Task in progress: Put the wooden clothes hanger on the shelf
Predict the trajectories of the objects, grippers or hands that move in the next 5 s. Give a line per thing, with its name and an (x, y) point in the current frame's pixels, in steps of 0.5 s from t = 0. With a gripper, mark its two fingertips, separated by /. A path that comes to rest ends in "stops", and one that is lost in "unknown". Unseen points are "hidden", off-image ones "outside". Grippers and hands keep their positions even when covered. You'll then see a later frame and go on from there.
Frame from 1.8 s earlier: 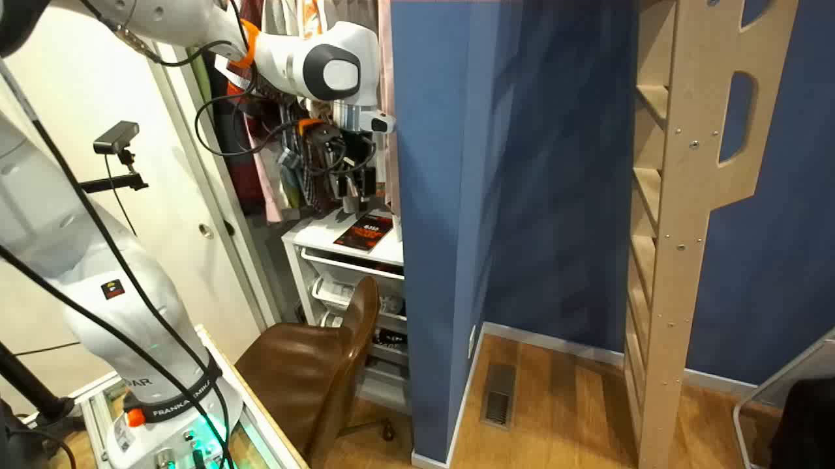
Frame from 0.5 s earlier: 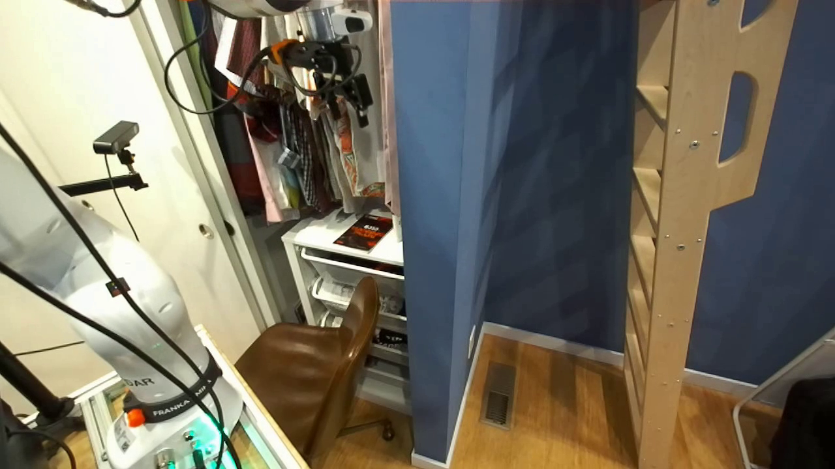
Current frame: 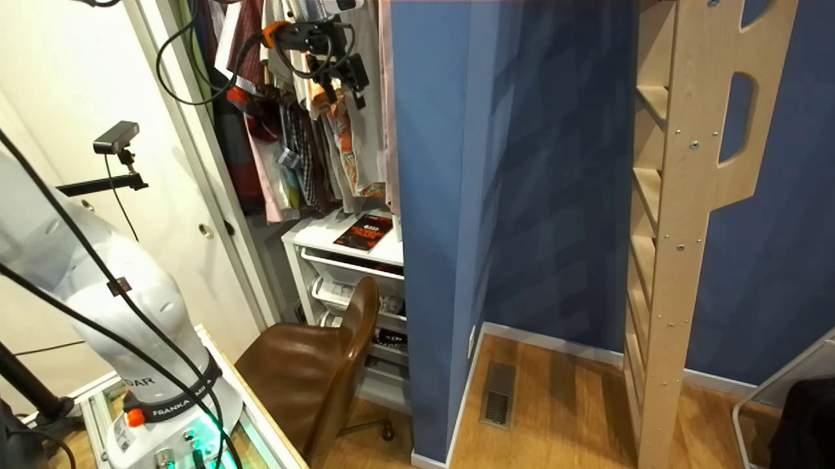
gripper: (361, 107)/(336, 102) (367, 87)/(340, 84) (367, 23)/(336, 21) (362, 8)/(331, 6) outside outside outside outside outside outside outside

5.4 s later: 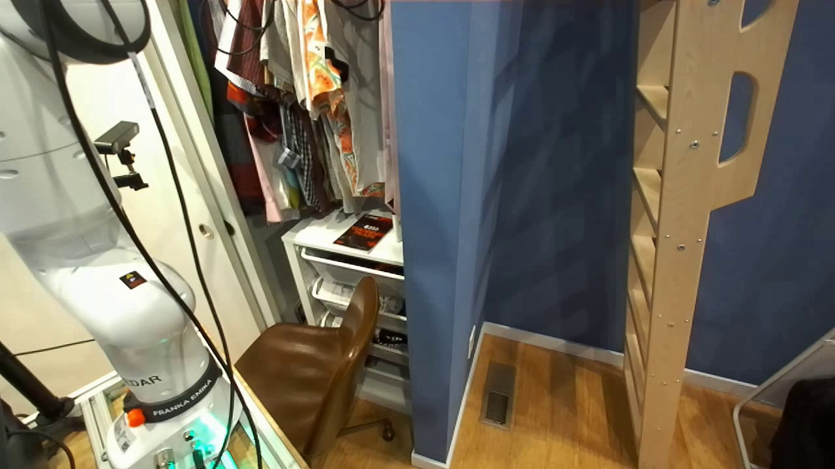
wooden clothes hanger: hidden hidden hidden hidden hidden hidden hidden hidden (347, 12) (327, 38) (308, 64)
gripper: outside outside outside outside outside outside outside outside outside (303, 19)/(296, 15) (290, 55)/(283, 51)

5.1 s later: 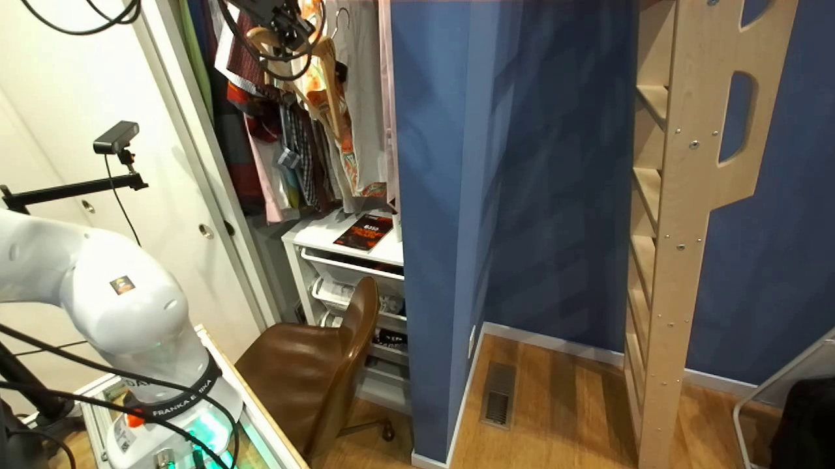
wooden clothes hanger: (305, 68) (295, 104) (293, 122) (295, 126) (297, 134) (313, 155) (329, 169) (335, 181) (338, 189) (342, 192) (342, 194)
gripper: (289, 60)/(282, 56) (283, 95)/(277, 90) (280, 112)/(276, 106) (281, 114)/(278, 108) (284, 127)/(281, 121) (294, 148)/(293, 142) (311, 163)/(310, 158) (310, 176)/(310, 171) (315, 184)/(315, 178) (326, 184)/(326, 179) (328, 184)/(327, 178)

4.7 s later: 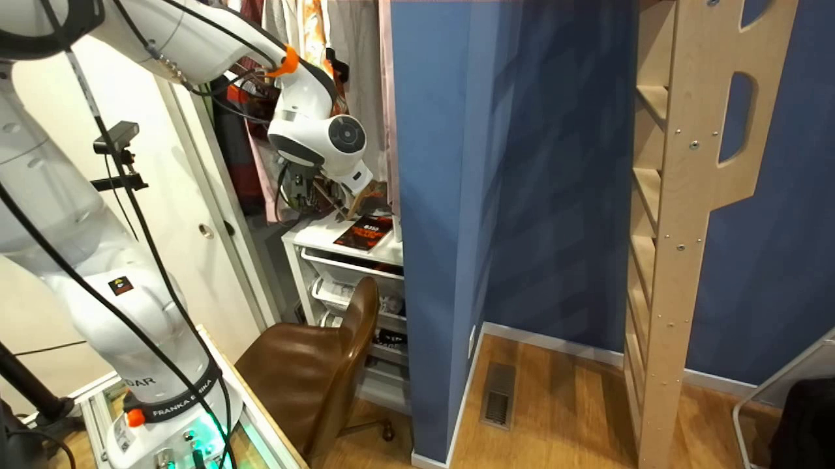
wooden clothes hanger: (343, 193) (342, 195) (341, 201) (342, 203) (343, 205) (345, 210) (346, 215) (347, 216) (348, 217) (349, 220) (349, 224)
gripper: (327, 184)/(327, 178) (328, 184)/(328, 178) (331, 185)/(331, 180) (334, 186)/(334, 181) (336, 186)/(336, 181) (335, 188)/(336, 183) (334, 204)/(336, 186) (335, 211)/(338, 183) (334, 218)/(337, 191) (331, 228)/(334, 202) (333, 231)/(335, 206)

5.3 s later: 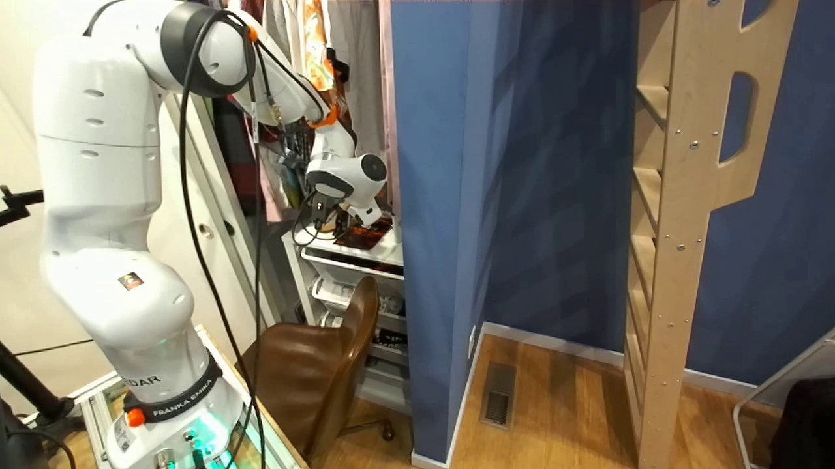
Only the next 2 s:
gripper: (335, 234)/(337, 210) (342, 237)/(341, 213) (347, 202)/(343, 176) (331, 180)/(321, 152) (313, 164)/(299, 136)

